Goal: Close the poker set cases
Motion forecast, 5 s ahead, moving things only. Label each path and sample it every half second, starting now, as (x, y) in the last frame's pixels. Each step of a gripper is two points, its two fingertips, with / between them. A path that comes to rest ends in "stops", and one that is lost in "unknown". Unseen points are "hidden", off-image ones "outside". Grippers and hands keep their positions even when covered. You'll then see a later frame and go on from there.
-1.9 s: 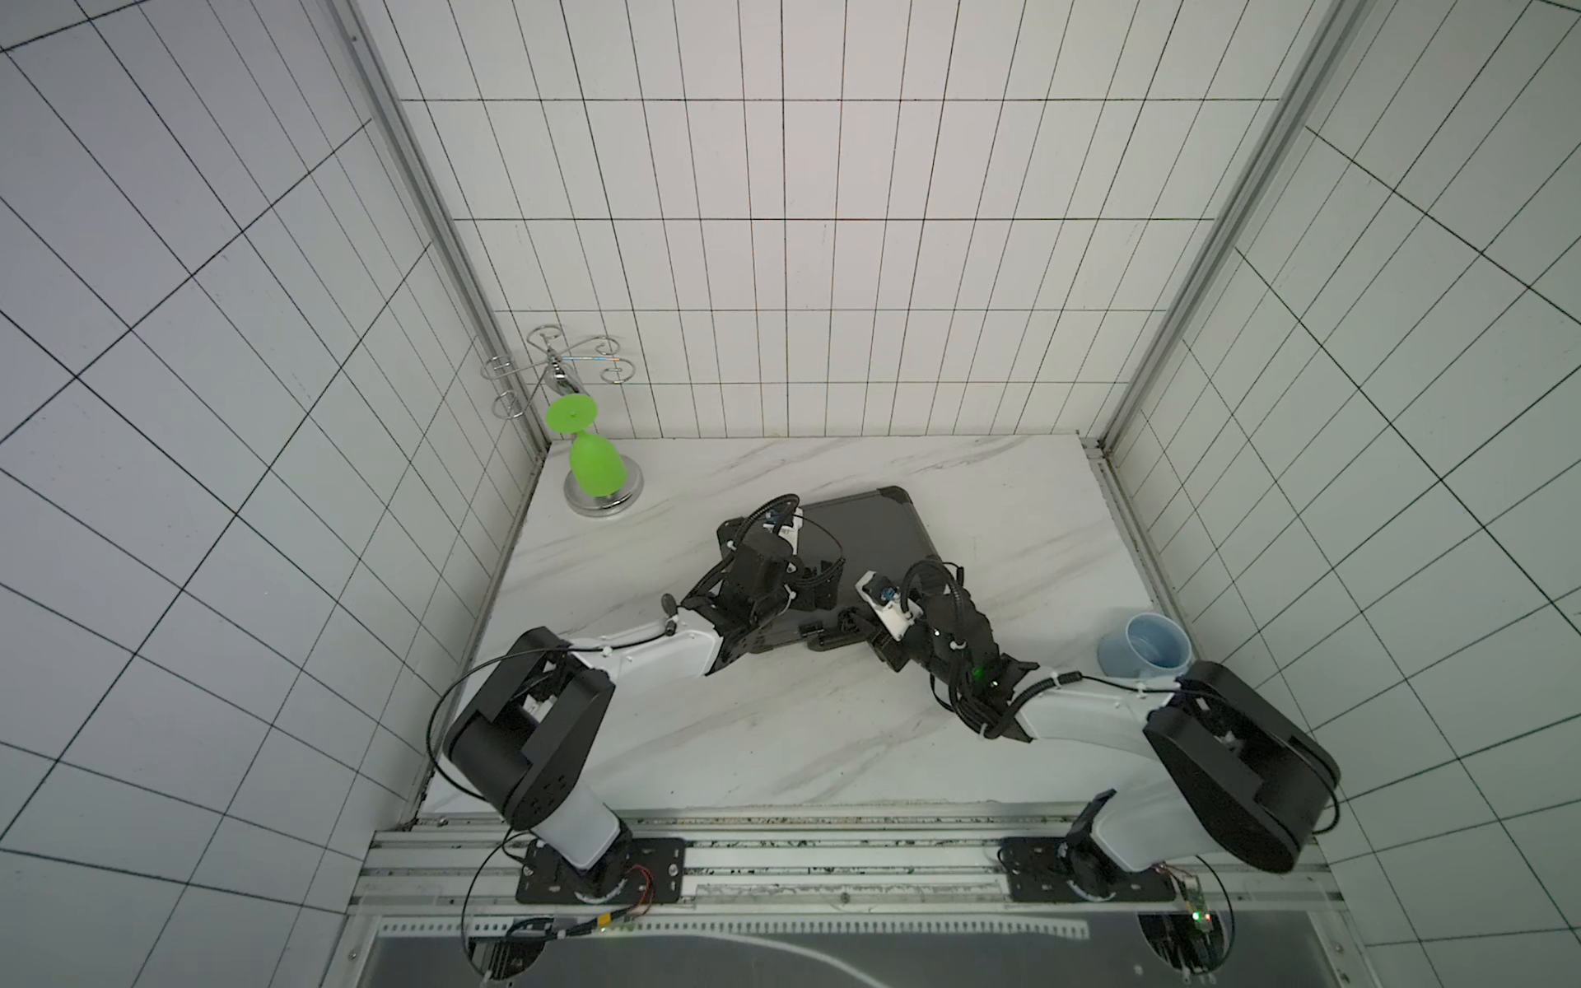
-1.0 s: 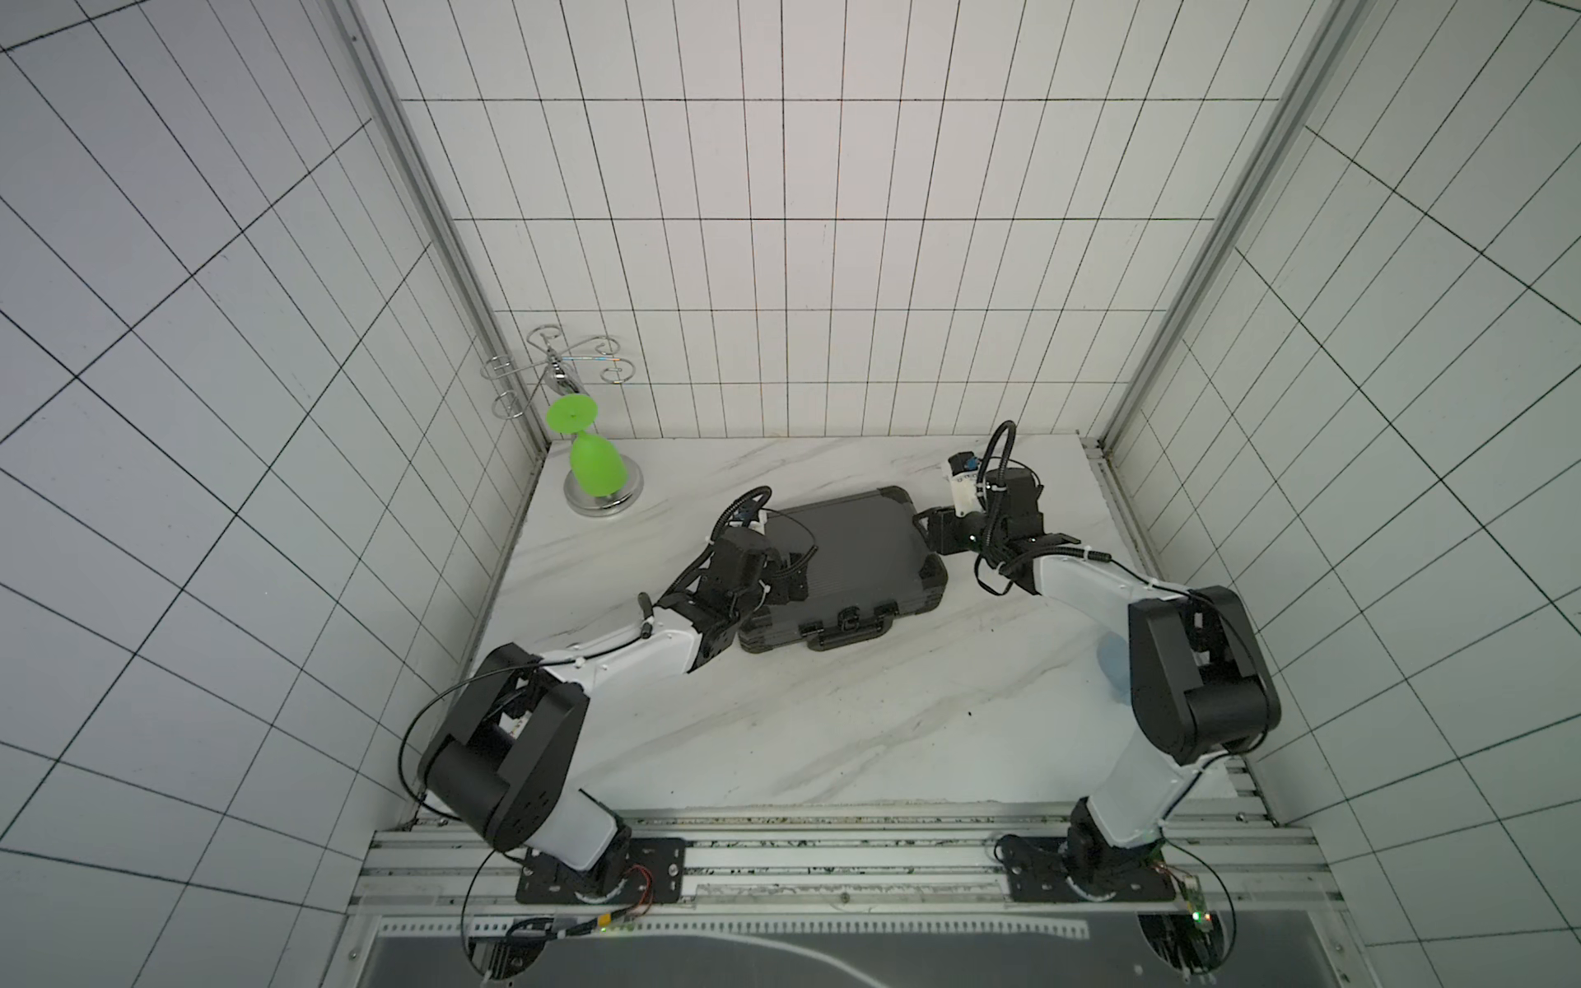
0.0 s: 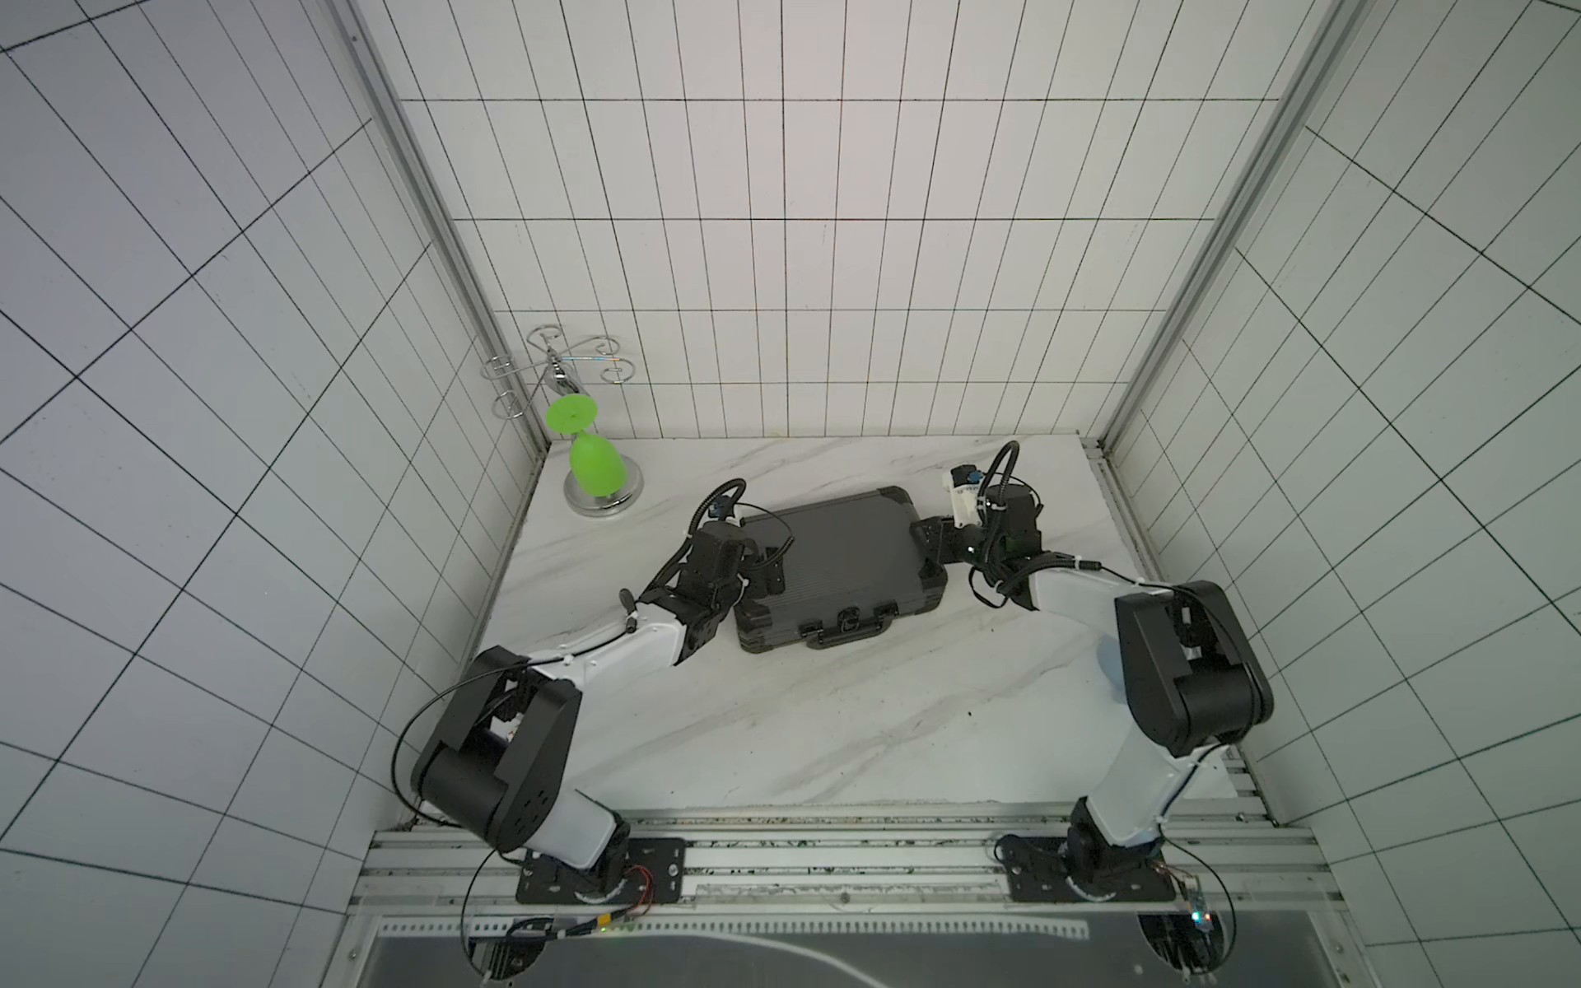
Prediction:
robot's left gripper: (726, 558)/(781, 554) (737, 549)/(789, 549) (791, 547)/(833, 552) (802, 545)/(841, 549) (795, 548)/(842, 553) (792, 551)/(839, 557) (797, 553)/(845, 561) (813, 552)/(843, 557) stops
robot's right gripper: (907, 530)/(921, 529) (895, 548)/(917, 542) (873, 598)/(897, 583) (848, 634)/(868, 622) (841, 638)/(856, 631) (850, 632)/(856, 629) (849, 631)/(858, 627) (845, 626)/(854, 623) (857, 620)/(873, 613) stops

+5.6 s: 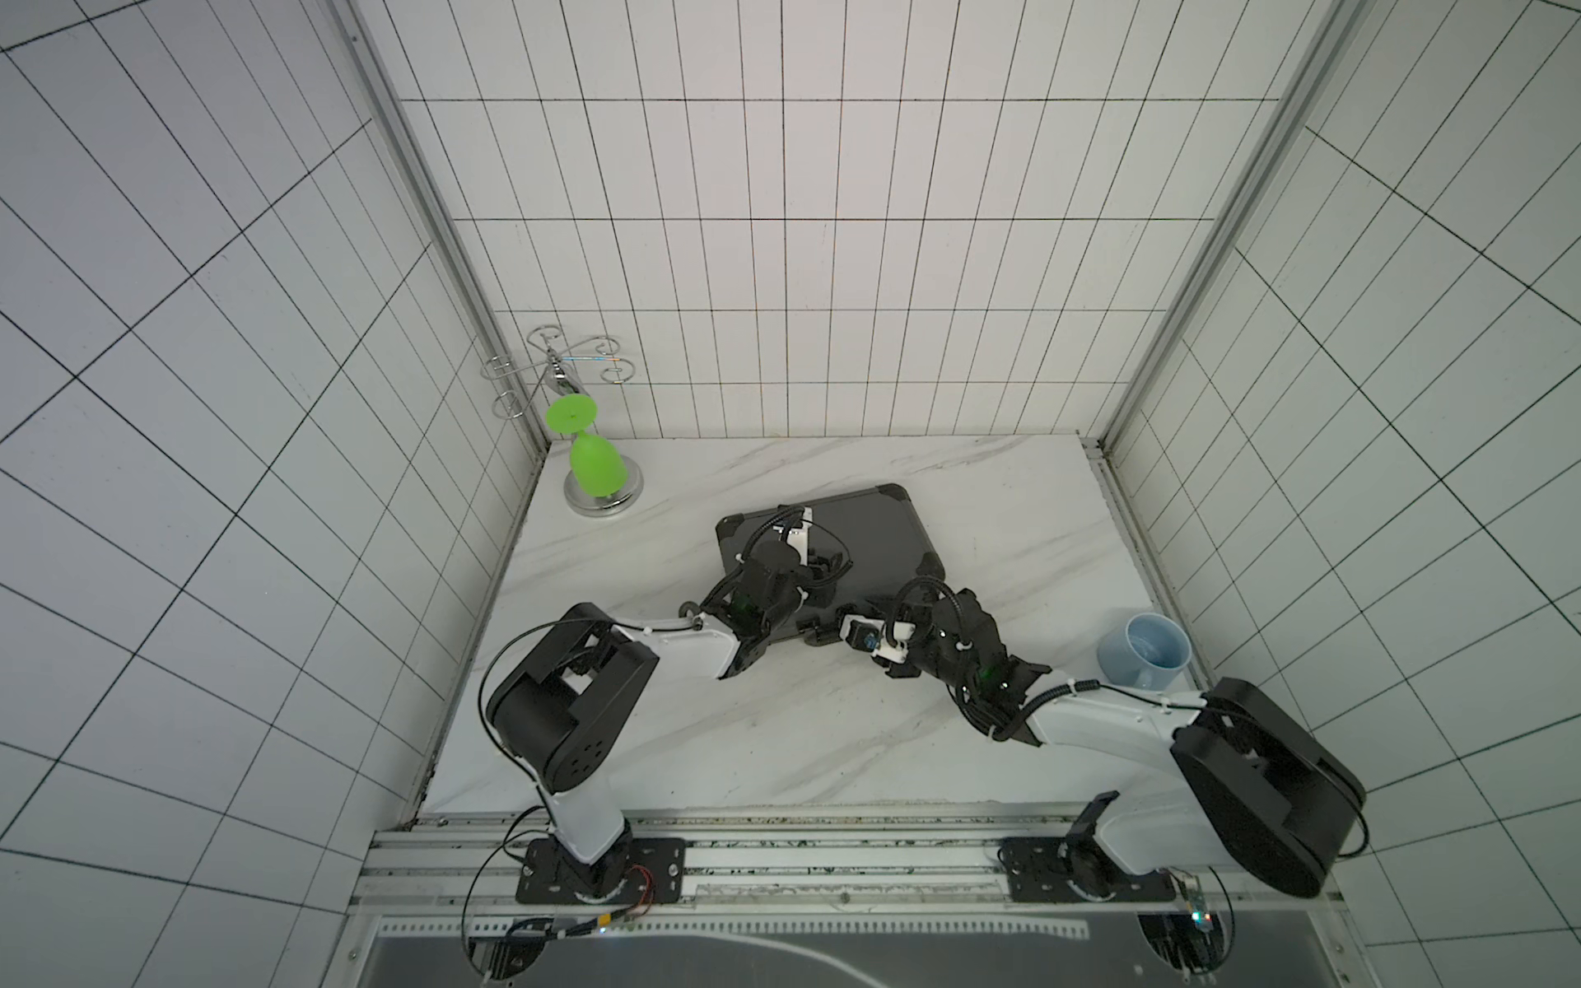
robot's left gripper: (816, 556)/(841, 560) (816, 557)/(841, 560) (816, 557)/(841, 561) (815, 560)/(840, 564) (813, 560)/(838, 564) (811, 561)/(837, 565) (811, 562)/(836, 566) (797, 563)/(849, 572) (774, 578)/(829, 586) stops

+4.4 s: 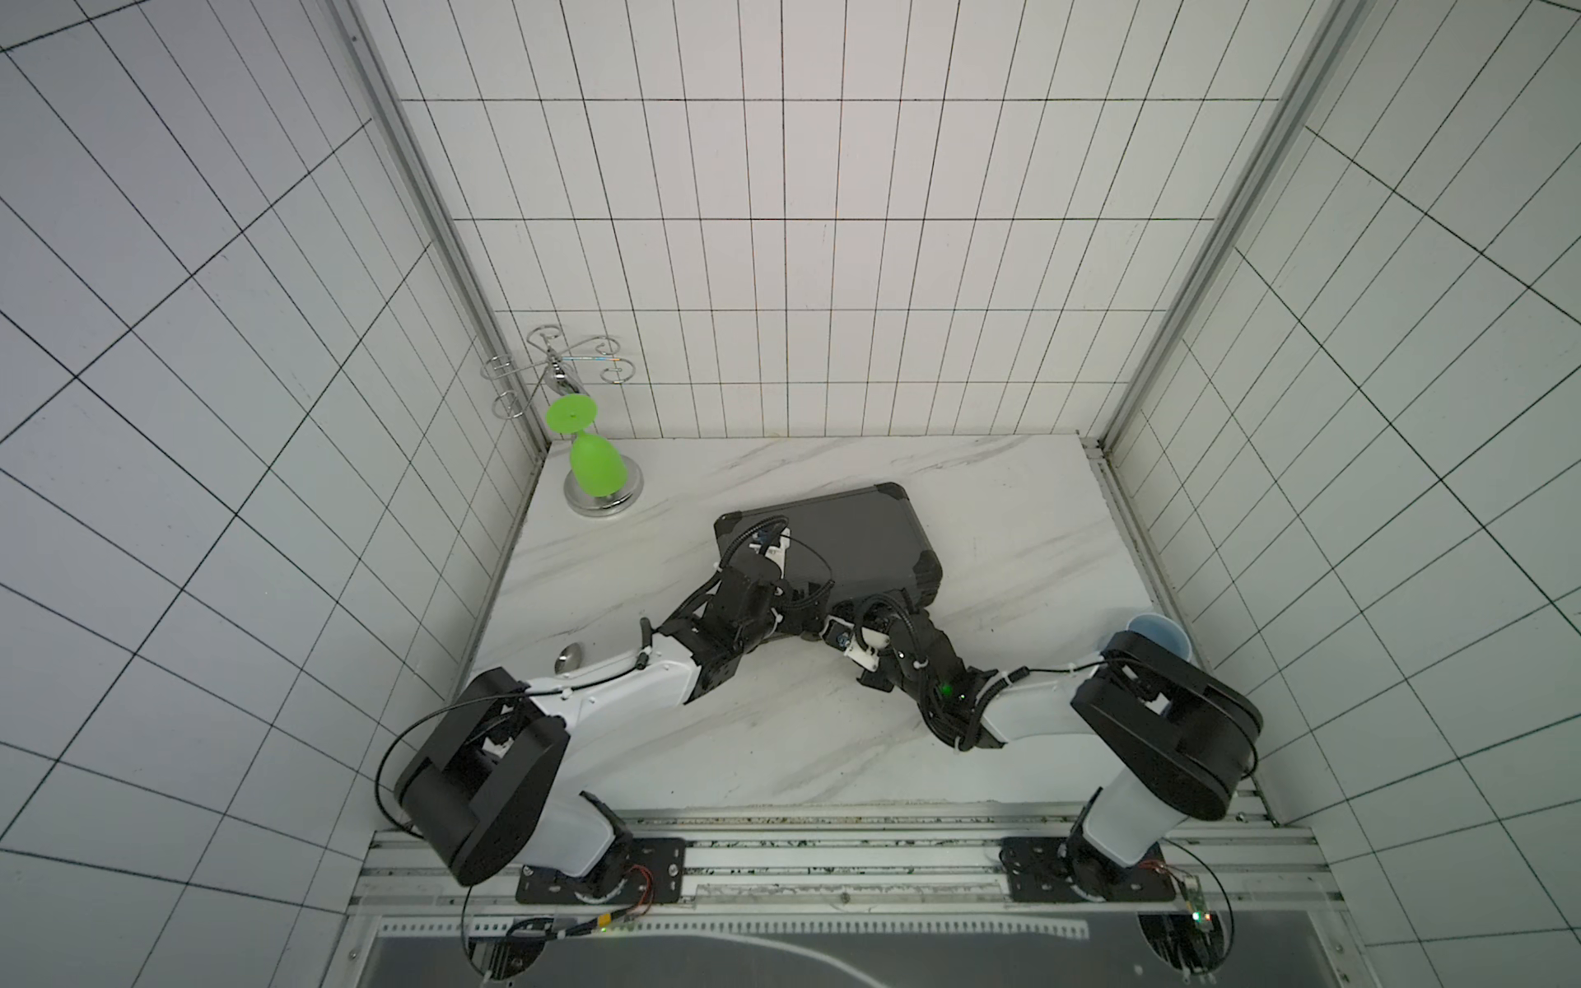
robot's left gripper: (772, 579)/(827, 587) (771, 576)/(826, 583) (777, 572)/(830, 579) (800, 568)/(831, 573) (810, 565)/(831, 567) stops
robot's right gripper: (849, 631)/(854, 620) (847, 624)/(853, 614) (846, 630)/(852, 619) (841, 632)/(848, 622) (843, 632)/(853, 619) (853, 619)/(865, 606) (855, 614)/(866, 601) (850, 618)/(860, 604) (849, 613)/(852, 606) (848, 613)/(849, 607) (829, 597)/(830, 594)

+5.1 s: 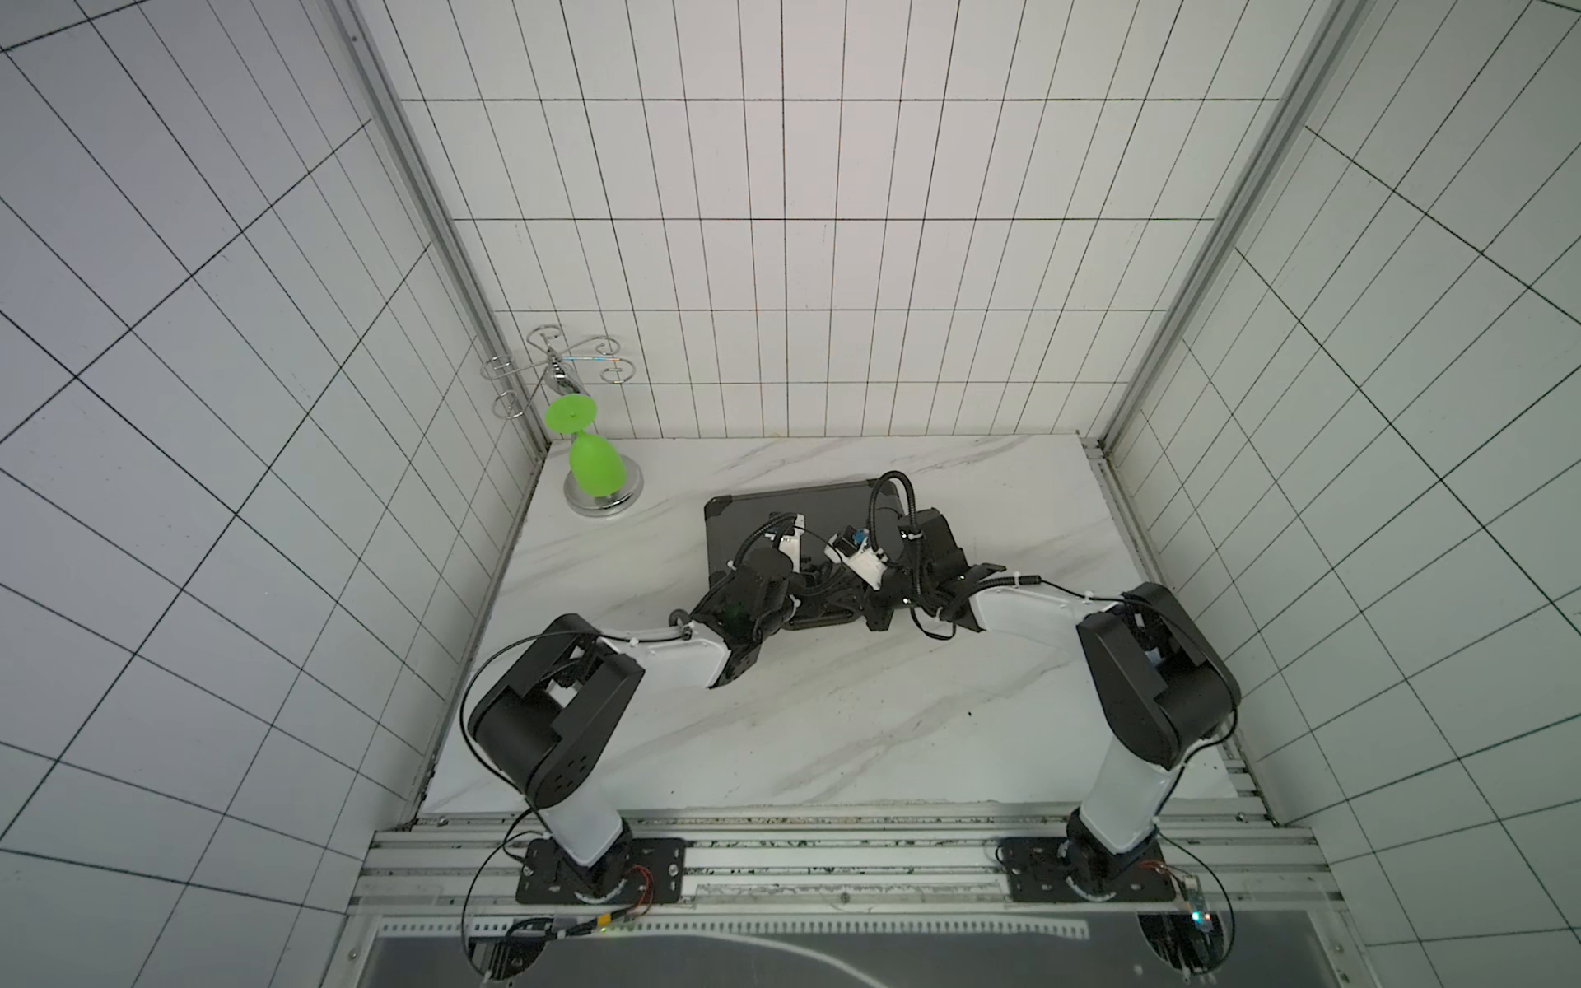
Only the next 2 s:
robot's left gripper: (812, 564)/(832, 567) (770, 570)/(813, 573) (625, 576)/(688, 560) (560, 607)/(623, 581) (578, 580)/(638, 561)
robot's right gripper: (828, 597)/(829, 596) (851, 552)/(866, 535) (1010, 551)/(1046, 546) (1023, 565)/(1078, 565) (1019, 568)/(1079, 570)

